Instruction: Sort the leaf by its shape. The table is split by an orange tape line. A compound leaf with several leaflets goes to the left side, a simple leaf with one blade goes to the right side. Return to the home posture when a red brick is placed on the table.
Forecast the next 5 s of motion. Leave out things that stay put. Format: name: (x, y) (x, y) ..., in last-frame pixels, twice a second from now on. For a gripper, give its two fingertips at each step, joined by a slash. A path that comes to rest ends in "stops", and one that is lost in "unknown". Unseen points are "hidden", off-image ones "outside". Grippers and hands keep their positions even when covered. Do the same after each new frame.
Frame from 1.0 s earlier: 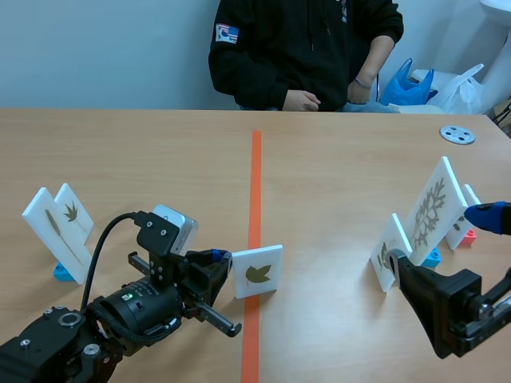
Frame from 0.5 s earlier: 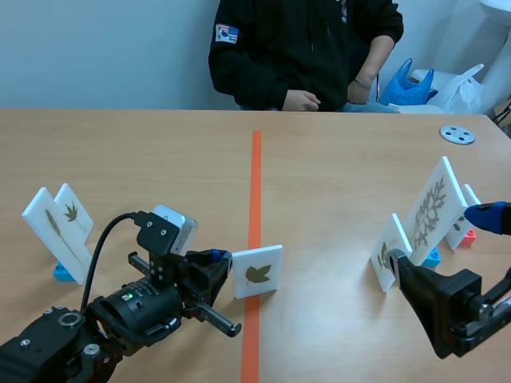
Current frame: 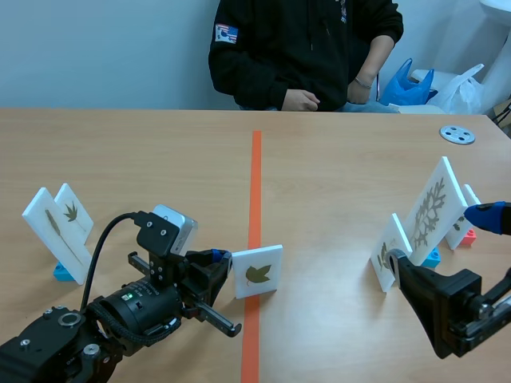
white card with green lobed leaf: (257, 271) (257, 271) (257, 271) (257, 271) (257, 271) (257, 271) (257, 271) (257, 271) (257, 271) (263, 269) (273, 265)
robot's left gripper: (227, 255)/(227, 255) (216, 250)/(216, 250) (164, 239)/(164, 239) (46, 231)/(46, 231) outside/(61, 251) (44, 223)/(116, 277) (136, 262)/(192, 300) (191, 259)/(241, 296) (232, 249)/(283, 284) (249, 262)/(263, 272) (256, 268)/(257, 269)

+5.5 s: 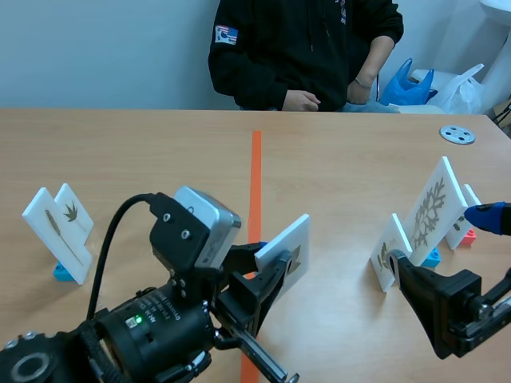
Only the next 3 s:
white card with green lobed leaf: (283, 262) (152, 273) (60, 291) (58, 295) (60, 291) stops
robot's left gripper: (279, 252)/(280, 252) (118, 265)/(119, 266) (51, 295)/(51, 295) (51, 288)/(52, 288) (18, 283)/(81, 278) outside/(59, 253) (58, 212)/(126, 248)
robot's right gripper: (394, 260)/(466, 221) (394, 260)/(466, 221) (393, 243)/(465, 204) stops

